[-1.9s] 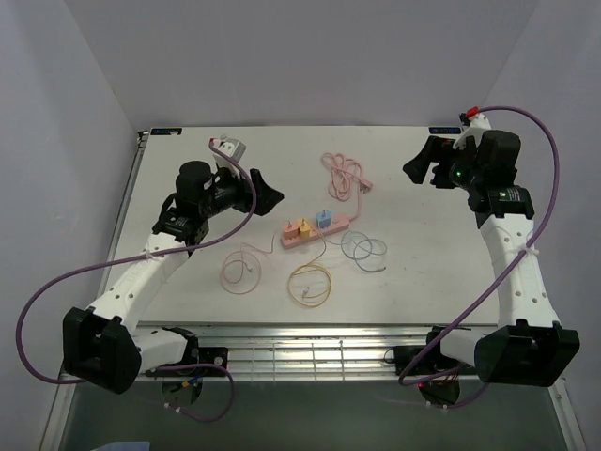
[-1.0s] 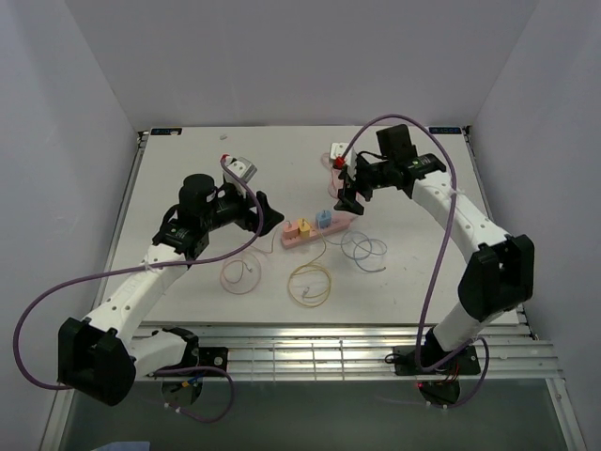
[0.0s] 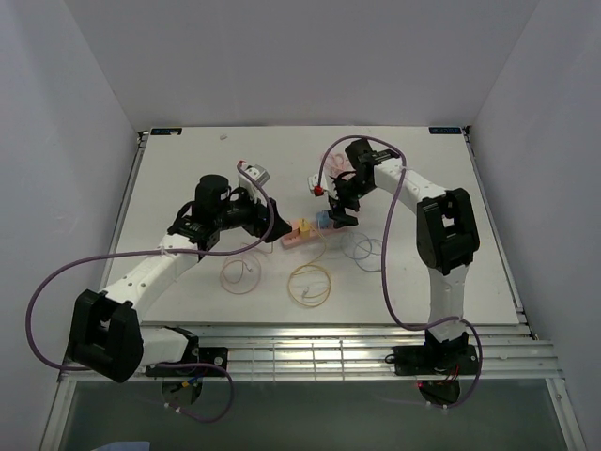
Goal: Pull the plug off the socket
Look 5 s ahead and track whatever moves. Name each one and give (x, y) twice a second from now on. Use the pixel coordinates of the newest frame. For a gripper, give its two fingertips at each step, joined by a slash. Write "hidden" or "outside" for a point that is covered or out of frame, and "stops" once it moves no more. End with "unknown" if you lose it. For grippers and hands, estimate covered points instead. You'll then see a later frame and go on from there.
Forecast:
robot's left gripper: (273, 214)/(291, 227) (277, 215)/(294, 230) (284, 213)/(297, 232) (287, 215)/(298, 235) (288, 217)/(297, 234) (290, 223)/(297, 235) stops
robot's right gripper: (335, 227)/(330, 203) (336, 234)/(331, 209) (336, 231)/(333, 217) stops

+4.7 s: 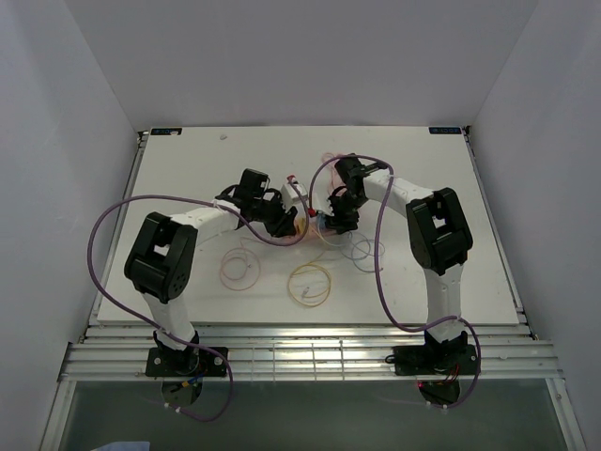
pink charger plug: (286, 227) (286, 229) (285, 230) (284, 231) (284, 231) (284, 230) (285, 229) (285, 228) (285, 229) (283, 223) (280, 212)

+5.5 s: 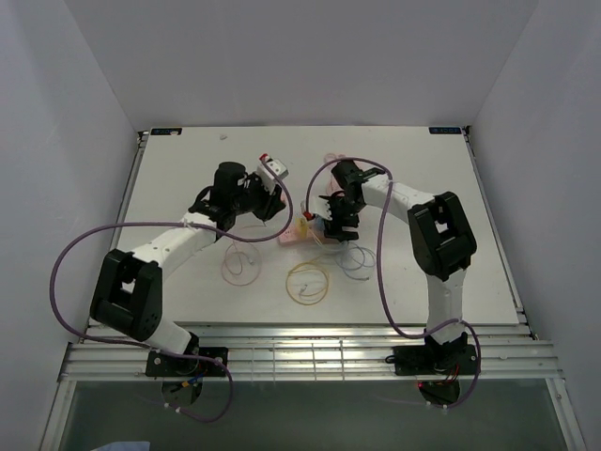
pink charger plug: (278, 201) (231, 193) (206, 198) (196, 202) (195, 203) (191, 205) stops
robot's left gripper: (277, 198)/(284, 204) (231, 188)/(240, 191) (195, 199)/(204, 197) (187, 203)/(208, 194) (173, 175)/(197, 167) (238, 194)/(261, 197) (260, 211)/(281, 217) (265, 231)/(286, 232) (279, 224)/(293, 241) (282, 227)/(293, 245) (287, 234)/(293, 245)
robot's right gripper: (341, 242)/(337, 219) (340, 221)/(338, 192) (361, 209)/(382, 184) (362, 197)/(390, 178) (355, 200)/(382, 182) (328, 224)/(346, 202) (331, 208)/(345, 182) (305, 254)/(312, 224) (305, 256)/(312, 229) (302, 246)/(314, 221) (303, 246)/(318, 224)

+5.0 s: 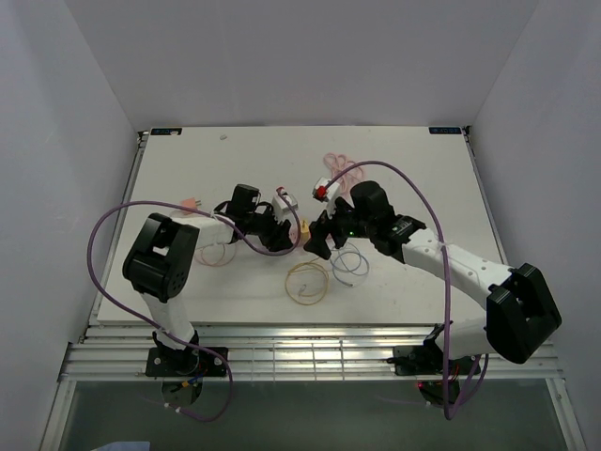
pink power strip: (316, 234) (323, 235) (325, 236) (326, 237) (326, 237) (327, 237) (327, 236) (329, 235) (332, 234) stops
yellow charger plug: (304, 228) (313, 231) (315, 233) (316, 233) (316, 233) (316, 233) hidden hidden (321, 231) (324, 232) (327, 233)
blue charger plug: hidden (331, 221) (333, 223) hidden hidden hidden (336, 221) (337, 220) (340, 219) stops
robot's left gripper: (287, 234)/(293, 246) (294, 236)/(301, 247) (297, 240)/(304, 251) (297, 240)/(305, 251) (298, 241)/(305, 252) (298, 241)/(305, 252) (298, 241)/(306, 252) (299, 241)/(307, 252) (304, 241)/(311, 252) stops
robot's right gripper: (304, 247)/(319, 224) (314, 249)/(332, 227) (304, 261)/(318, 238) (305, 256)/(324, 238) (310, 239)/(327, 226) (308, 237)/(322, 227) (308, 232)/(319, 226) (309, 234)/(318, 229) (312, 233)/(321, 228) (315, 233)/(324, 229) (319, 235)/(327, 232)

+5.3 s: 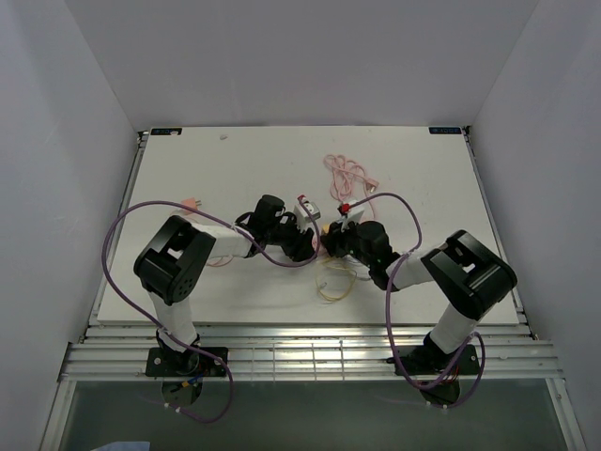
yellow charger plug: (329, 233) hidden hidden (333, 237) (336, 237) (335, 240) hidden (335, 233) (333, 234) (352, 216) (385, 175)
robot's right gripper: (320, 236)/(328, 232) (320, 238)/(328, 232) (319, 237)/(326, 230) (323, 240)/(330, 234) (329, 242)/(336, 237) (327, 245)/(334, 236) (323, 243)/(330, 234) (327, 240)/(335, 234) (324, 242)/(329, 237) (345, 223)/(353, 219) (376, 176)/(387, 172)

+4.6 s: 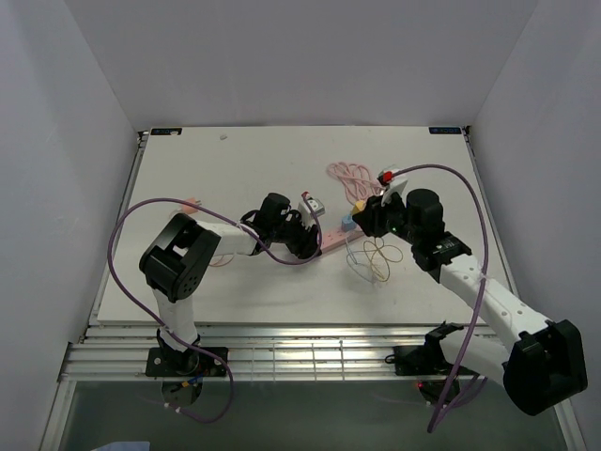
pink power strip: (340, 236) (338, 229) (338, 227) (337, 226) (335, 225) stops
yellow charger plug: (360, 209) (394, 162) (429, 144) hidden (387, 230) (382, 230) (382, 230) hidden (382, 230) stops
blue charger plug: (348, 224) (345, 215) (344, 212) (344, 211) (341, 210) (340, 210) stops
robot's left gripper: (312, 242)/(319, 252) (309, 238)/(318, 247) (308, 235)/(317, 244) (308, 234)/(317, 243) (306, 234)/(316, 243) (305, 234)/(315, 242) (303, 234)/(313, 242) (290, 230)/(309, 245) (303, 217)/(321, 234) (315, 223)/(328, 239) (320, 225)/(328, 235)
robot's right gripper: (354, 215)/(362, 211) (386, 165)/(397, 161) (435, 153)/(448, 152) (439, 182)/(449, 184) (411, 202)/(430, 201) (385, 199)/(409, 183) (334, 224)/(352, 203) (331, 241)/(345, 216) (369, 166)/(386, 139) (367, 194)/(370, 169) (351, 220)/(345, 196)

